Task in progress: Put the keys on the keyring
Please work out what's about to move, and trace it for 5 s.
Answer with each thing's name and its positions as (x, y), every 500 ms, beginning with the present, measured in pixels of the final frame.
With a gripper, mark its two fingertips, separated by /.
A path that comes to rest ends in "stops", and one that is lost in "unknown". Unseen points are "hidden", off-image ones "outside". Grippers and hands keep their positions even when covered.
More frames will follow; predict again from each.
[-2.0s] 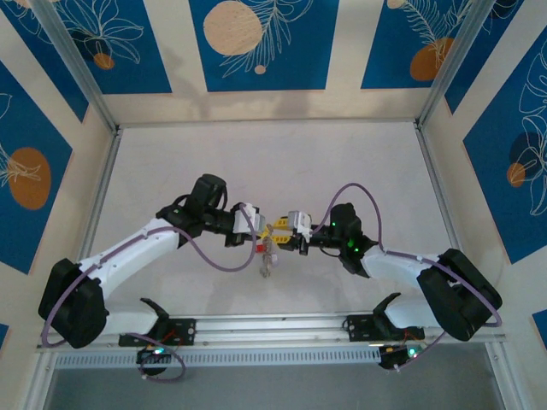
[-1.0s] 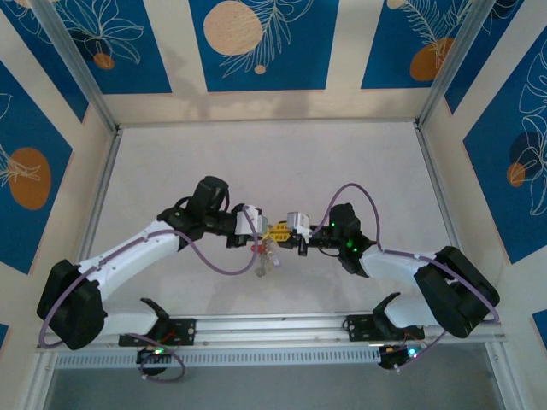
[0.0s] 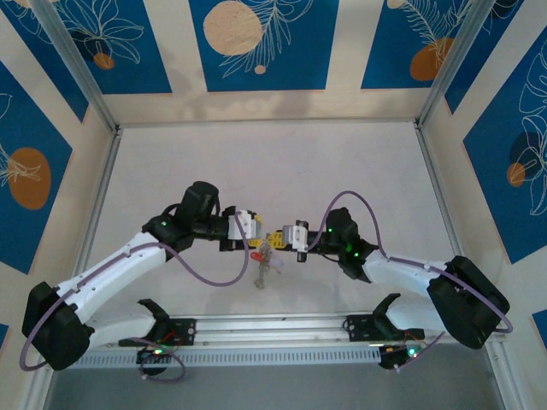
large metal keyring: (264, 261) (263, 261) (266, 264) (267, 260) (272, 253) (270, 255) (271, 254) (276, 257) (277, 258) (273, 259) (266, 256)
key with red tag: (256, 256) (257, 258) (254, 257) (257, 259) (267, 254) (269, 254) (266, 253) (266, 257) (265, 259) (265, 258) (267, 254)
robot's left gripper: (262, 225)/(261, 240) (264, 229)/(264, 242) (268, 237)/(268, 239) (269, 240)/(269, 240) (272, 237)/(272, 237) (274, 236)/(274, 236) (269, 231)/(269, 243) (269, 234)/(269, 241) (270, 239)/(270, 239) (266, 240)/(266, 240) (274, 237)/(274, 237)

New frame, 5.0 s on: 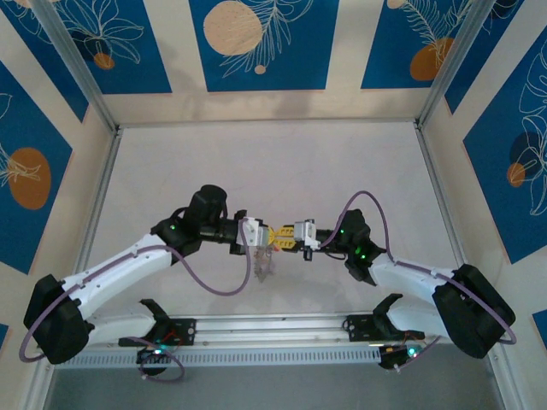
large metal keyring: (266, 255) (263, 258) (259, 254) (269, 253) (284, 252) (281, 252) (279, 251) (278, 251) (279, 254) (281, 253) (279, 247)
key with red tag: (268, 254) (259, 254) hidden hidden (282, 251) (283, 251) (284, 251) (284, 250) (285, 252) (285, 252) (285, 246)
key with lilac tag: (268, 268) (260, 267) (244, 263) (258, 263) (282, 265) (284, 267) (284, 267) (284, 266) (286, 268) (285, 267) (283, 263)
robot's left gripper: (274, 237)/(274, 237) (276, 237)/(276, 237) (279, 232)/(279, 232) (280, 232)/(280, 232) (282, 234)/(282, 234) (284, 234)/(284, 234) (282, 227)/(282, 239) (276, 225)/(276, 234) (274, 227)/(274, 229) (276, 231)/(276, 231) (282, 230)/(282, 230)
robot's right gripper: (273, 240)/(274, 234) (274, 240)/(275, 235) (275, 239)/(276, 233) (280, 235)/(281, 229) (283, 235)/(285, 227) (283, 238)/(284, 231) (283, 233)/(283, 232) (281, 230)/(282, 230) (280, 230)/(280, 229) (280, 230)/(280, 230) (285, 231)/(287, 223)

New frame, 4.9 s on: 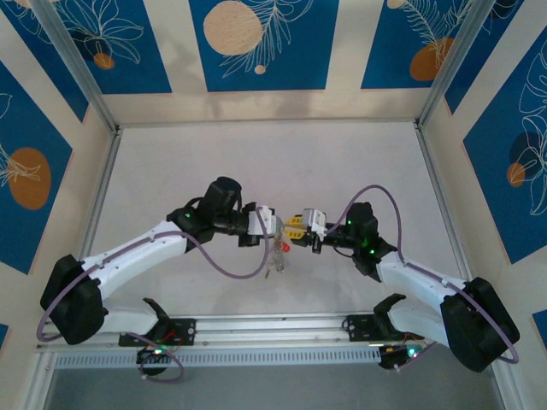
large metal keyring: (279, 248) (281, 246) (282, 246) (281, 249) (279, 252) (281, 248) (282, 246) (285, 247) (280, 257) (276, 259) (285, 244)
key with red tag: (285, 247) (285, 245) (285, 245) (286, 246) (286, 248) (286, 245) (283, 247) (285, 247) (279, 252) (275, 254) (284, 246)
robot's left gripper: (280, 230)/(280, 230) (285, 228)/(285, 228) (283, 223)/(283, 233) (278, 225)/(278, 232) (278, 229)/(278, 229) (282, 231)/(282, 231) (286, 230)/(286, 230) (286, 228)/(286, 233) (274, 212)/(274, 249) (269, 219)/(267, 256) (265, 199)/(273, 236)
robot's right gripper: (284, 231)/(286, 223) (286, 230)/(287, 223) (286, 230)/(286, 229) (281, 231)/(281, 230) (280, 229)/(281, 228) (285, 235)/(287, 224) (286, 232)/(287, 225) (288, 231)/(288, 230) (283, 238)/(284, 237) (281, 241)/(282, 240) (294, 221)/(295, 220)

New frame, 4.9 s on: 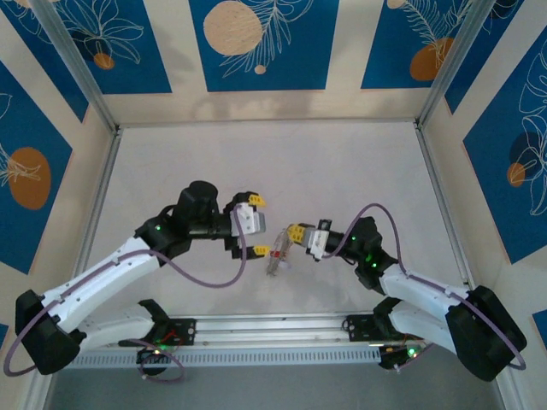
large metal keyring: (279, 252) (309, 214) (337, 184) (350, 181) (358, 178) (364, 176) (368, 178) (358, 180) (334, 192) (309, 213) (281, 240)
key with red tag: (276, 254) (315, 215) (349, 198) (354, 200) (362, 199) (370, 197) (376, 195) (366, 195) (343, 204) (316, 221) (286, 244)
key with lilac tag: (283, 266) (307, 230) (332, 201) (338, 202) (344, 201) (353, 200) (365, 201) (348, 200) (324, 211) (299, 228) (274, 249)
robot's left gripper: (265, 208)/(269, 245) (275, 196)/(286, 230) (320, 232)/(322, 259) (356, 246)/(354, 263) (359, 254)/(355, 267) (359, 258)/(357, 266) (357, 262)/(356, 265) (356, 263)/(356, 263) (316, 249)/(316, 249) (264, 215)/(264, 215) (255, 213)/(255, 213)
robot's right gripper: (289, 229)/(289, 228) (313, 197)/(314, 196) (353, 168)/(354, 167) (374, 161)/(374, 161) (381, 159)/(382, 159) (384, 157)/(385, 157) (384, 158)/(385, 158) (383, 160)/(384, 160) (359, 169)/(359, 168) (313, 194)/(313, 193) (283, 224)/(283, 223)

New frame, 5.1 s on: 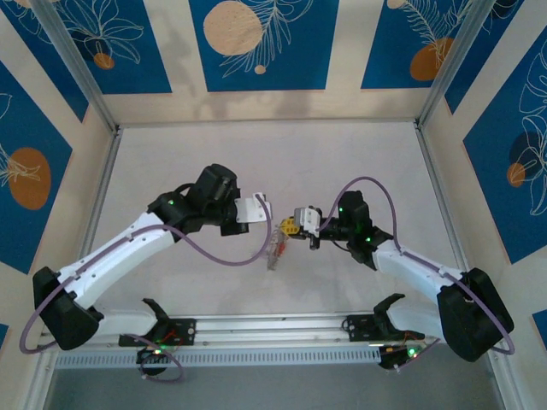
large metal keyring: (276, 246) (274, 250) (272, 252) (271, 253) (271, 252) (271, 256) (271, 260) stops
key with red tag: (280, 249) (276, 250) (274, 252) (274, 253) (274, 253) (273, 255) (269, 260) stops
key with lilac tag: (269, 253) (263, 253) (260, 255) (262, 256) (263, 257) (263, 259) (263, 262) (264, 264) stops
robot's left gripper: (255, 213)/(255, 213) (260, 223)/(260, 223) (264, 230)/(264, 230) (265, 232)/(265, 232) (263, 235)/(263, 235) (259, 233)/(259, 233) (260, 237)/(260, 237) (262, 240)/(262, 240) stops
robot's right gripper: (282, 227)/(282, 226) (275, 232)/(275, 231) (271, 235)/(271, 234) (272, 235)/(272, 234) (273, 234)/(273, 234) (272, 239)/(272, 239) stops

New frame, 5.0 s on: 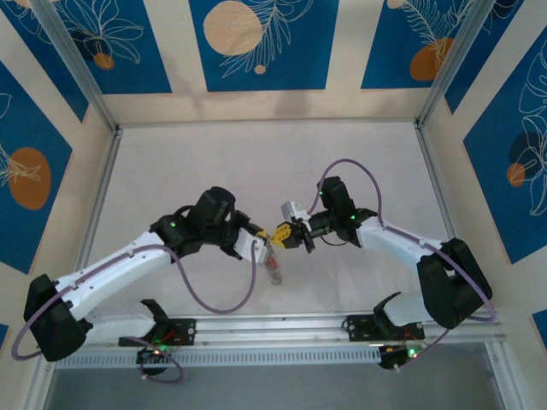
key with red tag: (270, 264) (274, 264) (276, 261) (278, 257) stops
robot's left gripper: (264, 238)/(264, 238) (266, 239)/(266, 239) (266, 237)/(265, 241) (267, 230)/(266, 246) (268, 222)/(269, 231) (268, 226)/(269, 238) (269, 232)/(269, 238) (267, 236)/(267, 236) (264, 231)/(264, 231) (265, 236)/(265, 236) (265, 235)/(265, 235)

